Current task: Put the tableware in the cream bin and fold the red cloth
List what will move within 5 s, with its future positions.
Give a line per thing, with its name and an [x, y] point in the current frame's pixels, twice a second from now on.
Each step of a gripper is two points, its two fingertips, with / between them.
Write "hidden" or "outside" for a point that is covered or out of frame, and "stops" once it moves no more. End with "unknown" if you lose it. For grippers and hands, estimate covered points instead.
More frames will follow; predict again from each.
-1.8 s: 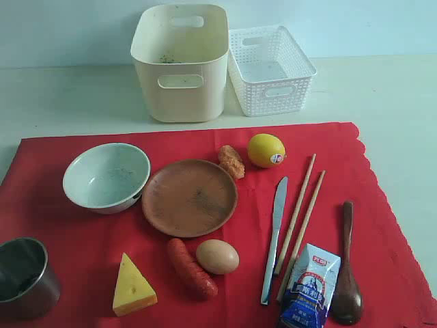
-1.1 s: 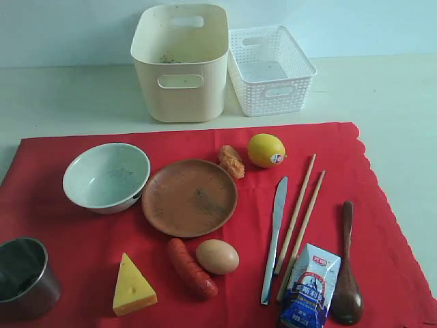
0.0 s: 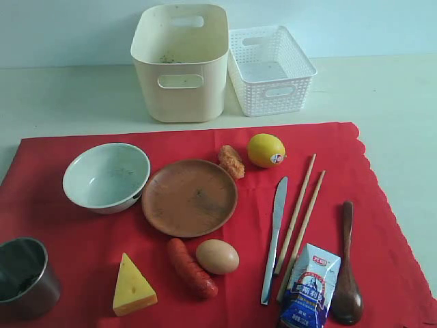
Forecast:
yellow lemon: [266, 150] [266, 150] [266, 150] [266, 150] [266, 150] [266, 150] [267, 149] [267, 80] [255, 29] [262, 45] [268, 64]
robot's right gripper: outside outside outside [314, 119]/[319, 119] [262, 138]/[295, 129] [253, 161]/[284, 147] [254, 164]/[281, 151] [255, 95]/[286, 83] [239, 37]/[270, 27] [245, 61]/[274, 52] [243, 64]/[275, 56]

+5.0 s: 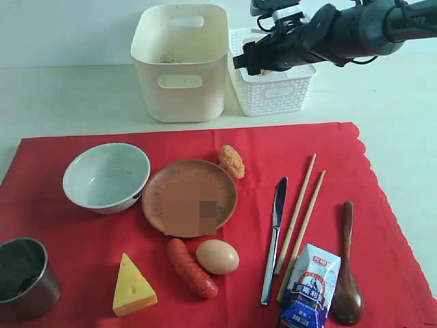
fried chicken piece: [231, 162] [231, 162] [231, 162] [231, 162] [231, 162] [231, 162] [228, 161] [226, 161] [226, 159] [227, 124] [254, 40]
robot's right gripper: [243, 64]/[275, 56] [230, 54]/[267, 47] [242, 74]/[250, 72] [220, 134]/[224, 132] [219, 165]/[242, 156] [219, 167]/[239, 159] [223, 159]/[235, 155] [228, 121]/[231, 120] [216, 168]/[239, 156] [217, 146]/[237, 134] [234, 60]/[258, 49]

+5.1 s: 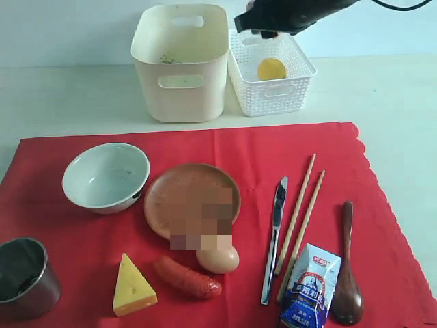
fried chicken piece: [263, 20] [270, 41] hidden hidden hidden hidden hidden hidden hidden hidden hidden
robot's right gripper: [249, 32]/[275, 24] [256, 53]/[279, 50] [251, 60]/[282, 56] [255, 55]/[290, 51] [287, 21]/[306, 19] [308, 38]/[308, 38] [255, 151]/[255, 151] [191, 227]/[196, 222] [98, 309]/[144, 258] outside/[142, 279] outside/[141, 288]

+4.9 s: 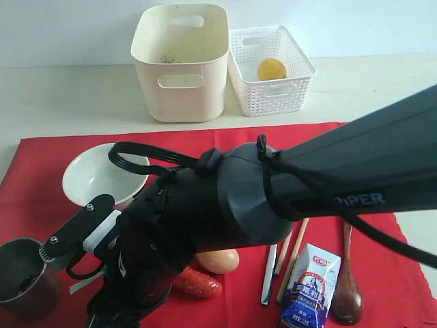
yellow cheese wedge: hidden hidden [157, 159] [245, 73] hidden hidden [279, 91] [279, 91] hidden hidden hidden
robot's right gripper: outside/[141, 288] [87, 305]/[124, 264] [137, 189]/[170, 161] [239, 64]/[270, 54] [251, 57]/[277, 51] [249, 57]/[277, 51] [248, 62]/[286, 55] [270, 49]/[302, 44] [233, 120]/[234, 120] [211, 226]/[214, 223] [191, 251]/[218, 231]

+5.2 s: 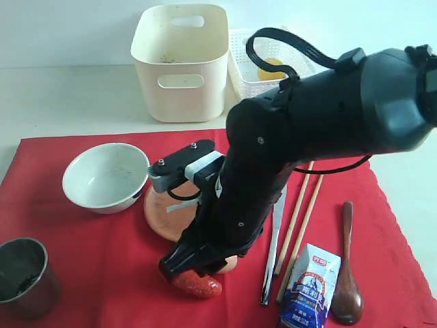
red sausage: [188, 277] [178, 279] [174, 283] [174, 283] [174, 283] [162, 239] [178, 130] [245, 52] [273, 28] [280, 28] [274, 47]
brown egg: [216, 256] [197, 251] [195, 253] hidden hidden hidden [195, 253] stops
robot's right gripper: [195, 274]/[222, 253] [200, 281]/[224, 260] [192, 266]/[218, 245] [156, 299]/[183, 270] [161, 305]/[182, 278] [137, 273]/[158, 249] [169, 137]/[188, 119] [240, 51]/[260, 39] [264, 45]/[283, 40] [267, 26]/[285, 27] [264, 35]/[288, 37]

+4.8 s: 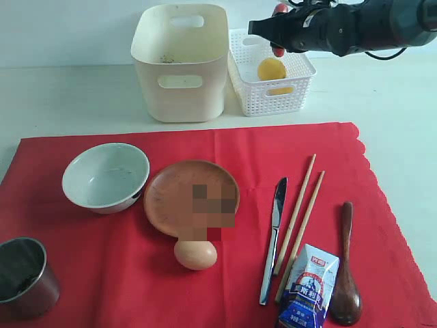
red sausage: [279, 31] [267, 71] [263, 87] [263, 87] hidden hidden [263, 87] [263, 87] hidden hidden hidden
robot's right gripper: [267, 33]/[285, 35] [262, 34]/[290, 39] [271, 38]/[301, 44] [293, 39]/[302, 39] [209, 117]/[209, 117] [193, 220]/[193, 220] [163, 256]/[194, 230] [175, 278]/[208, 247] [171, 260]/[200, 233] [173, 206]/[203, 179] [215, 130]/[246, 119]

